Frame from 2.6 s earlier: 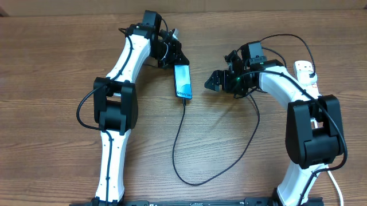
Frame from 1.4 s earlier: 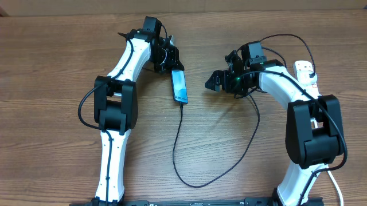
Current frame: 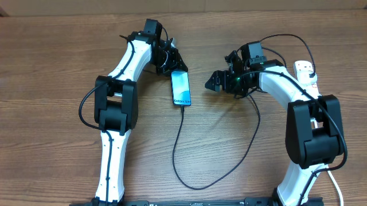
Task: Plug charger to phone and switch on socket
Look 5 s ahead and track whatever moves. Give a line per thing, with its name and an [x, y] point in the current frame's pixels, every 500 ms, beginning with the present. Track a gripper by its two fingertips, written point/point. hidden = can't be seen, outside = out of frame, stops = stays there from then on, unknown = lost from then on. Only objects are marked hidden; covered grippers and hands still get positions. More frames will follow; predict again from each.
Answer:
robot's left gripper: [183, 73]/[187, 70] [181, 74]/[191, 69] [177, 77]/[193, 68] [172, 78]/[190, 69] [166, 81]/[185, 71] [164, 83]/[186, 75] [145, 64]/[172, 60] [142, 59]/[170, 55] stops

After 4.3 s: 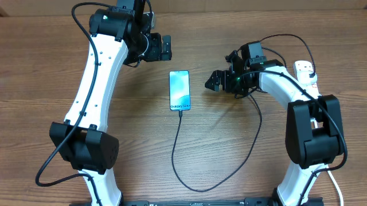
robot's right gripper: [207, 86]/[227, 88] [207, 86]/[227, 89] [205, 80]/[224, 84] [224, 42]/[250, 43] [314, 46]/[335, 62] [329, 55]/[349, 70] [305, 66]/[324, 78] [302, 71]/[320, 83] [299, 71]/[317, 83] [296, 72]/[314, 83] [297, 72]/[314, 84]

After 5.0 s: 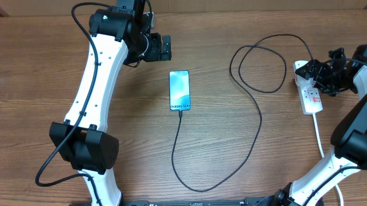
robot's right gripper: [297, 72]/[314, 84] [296, 74]/[314, 85] [296, 75]/[313, 86] [291, 76]/[307, 86] [291, 75]/[308, 86] [295, 72]/[313, 85] [296, 71]/[314, 85] [298, 74]/[318, 87] [296, 73]/[315, 84] stops

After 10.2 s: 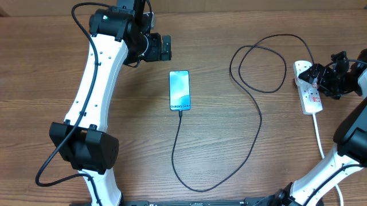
robot's right gripper: [300, 77]/[317, 87] [298, 74]/[315, 85] [299, 73]/[317, 83] [296, 74]/[314, 83] [295, 76]/[313, 85] [296, 75]/[313, 85] [295, 75]/[313, 83] [295, 75]/[313, 84] [293, 75]/[312, 83] [296, 72]/[313, 85] [317, 68]/[338, 83]

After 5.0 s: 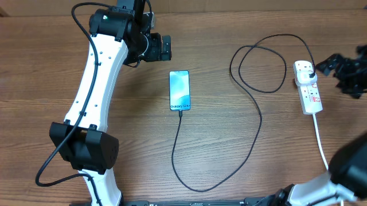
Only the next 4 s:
robot's left gripper: [141, 59]/[170, 56] [141, 59]/[170, 56] [141, 59]/[170, 56] [141, 59]/[170, 56] [141, 59]/[170, 56] [135, 51]/[165, 48] [121, 43]/[156, 41] [112, 51]/[148, 49] [112, 76]/[145, 77]
robot's right gripper: [317, 68]/[338, 83] [329, 58]/[353, 74] stops

